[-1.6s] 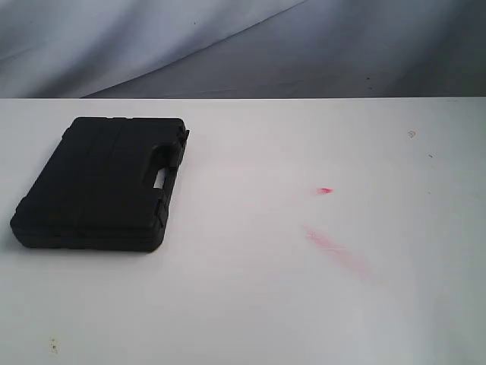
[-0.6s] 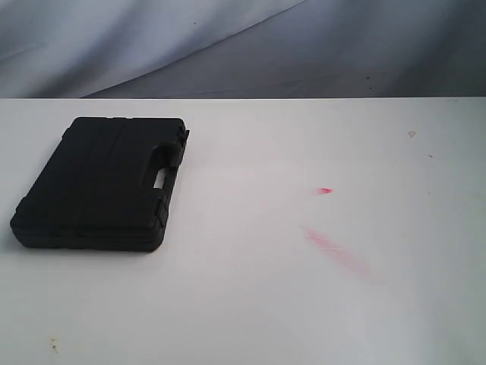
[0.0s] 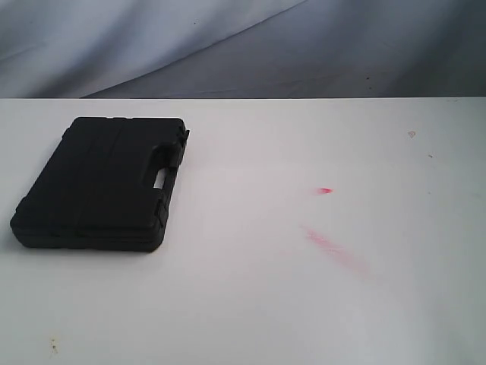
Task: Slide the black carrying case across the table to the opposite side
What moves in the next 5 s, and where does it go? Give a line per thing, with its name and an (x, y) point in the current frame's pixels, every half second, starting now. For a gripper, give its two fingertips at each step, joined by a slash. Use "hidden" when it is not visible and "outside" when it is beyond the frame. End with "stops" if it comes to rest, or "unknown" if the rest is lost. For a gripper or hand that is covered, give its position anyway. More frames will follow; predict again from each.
robot's left gripper: outside outside outside outside outside outside outside outside (87, 153)/(87, 153) (140, 155)/(140, 155) (171, 163)/(171, 163)

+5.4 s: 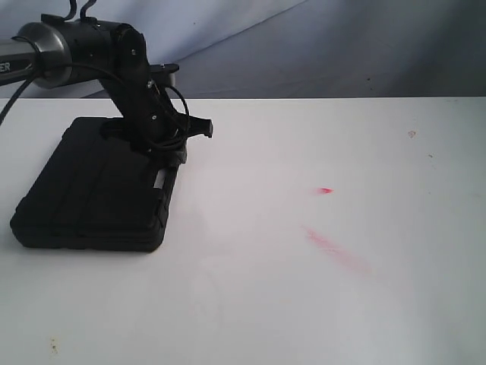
black carrying case: (100, 184) (100, 184) (100, 184) (117, 187) (139, 191) (173, 195) (204, 195) (216, 196) stops
robot's left gripper: (166, 163)/(189, 163) (158, 172)/(183, 173) (161, 180)/(181, 180) (171, 181)/(180, 180) (207, 187)/(217, 186) (243, 186)/(253, 185) (269, 189)/(279, 188) (280, 192)/(290, 191) (280, 192)/(290, 191) (271, 188)/(295, 186) (255, 73)/(256, 73)

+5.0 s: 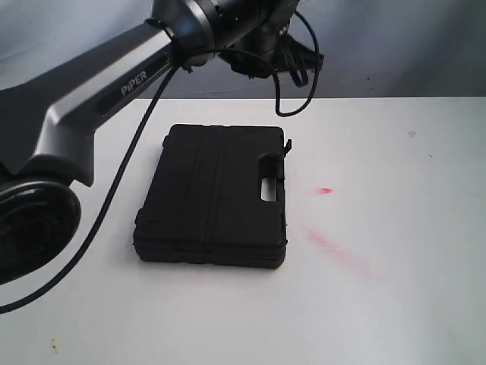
robot's left gripper: (255, 73)/(256, 73) outside outside outside outside outside outside outside outside outside outside

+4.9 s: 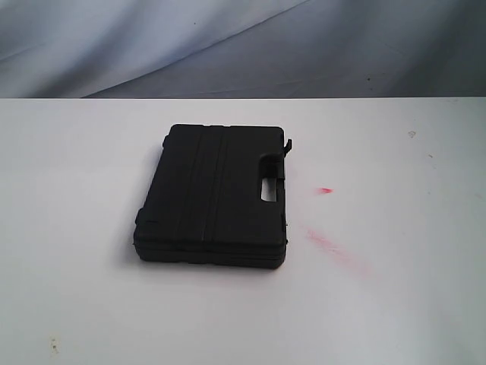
robot's right gripper: outside outside outside outside outside outside outside outside outside outside (473, 28)/(473, 28)

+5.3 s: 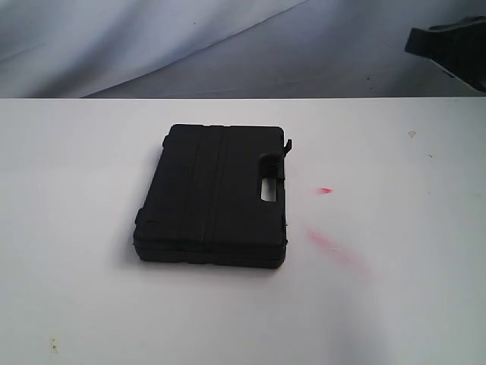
black carrying case: (216, 196) (216, 196) (216, 196) (216, 196) (216, 196) (216, 196) (216, 196) (216, 196) (216, 196) (217, 197) (241, 202)
robot's right gripper: (432, 37)/(432, 37) (380, 84)/(380, 84) (371, 162)/(371, 162) (290, 153)/(290, 153) (265, 171)/(296, 172) (263, 178)/(293, 179) (263, 178)/(289, 177) (262, 177)/(288, 177) (267, 190)/(290, 190) (274, 191)/(285, 191) (292, 193)/(303, 193)

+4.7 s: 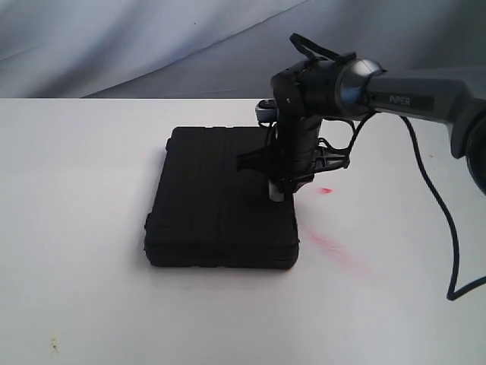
black carrying case: (223, 198) (259, 205) (315, 213) (348, 214) (360, 214) (372, 214) (381, 214) (382, 214) (385, 214) stops
robot's right gripper: (280, 191)/(291, 191) (315, 198)/(326, 197) (372, 206)/(383, 206) (397, 206)/(409, 206) (413, 207)/(425, 207) (424, 207)/(436, 207) (432, 208)/(444, 208) (433, 208)/(445, 207) (437, 208)/(449, 208) (444, 191)/(457, 191) (436, 206)/(448, 206)

